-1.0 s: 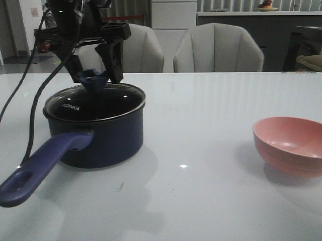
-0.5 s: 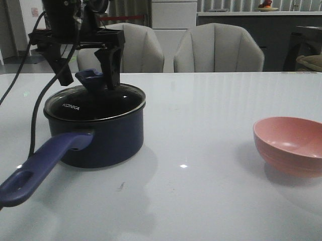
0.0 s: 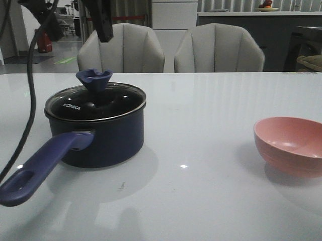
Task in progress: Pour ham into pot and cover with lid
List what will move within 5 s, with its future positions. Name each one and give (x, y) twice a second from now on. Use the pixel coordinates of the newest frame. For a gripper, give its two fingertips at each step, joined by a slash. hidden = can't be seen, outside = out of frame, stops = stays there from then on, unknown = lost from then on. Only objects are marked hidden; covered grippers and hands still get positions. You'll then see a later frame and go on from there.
black robot gripper: (57, 40)/(106, 41) (17, 30)/(34, 30) outside outside outside outside outside outside outside outside outside

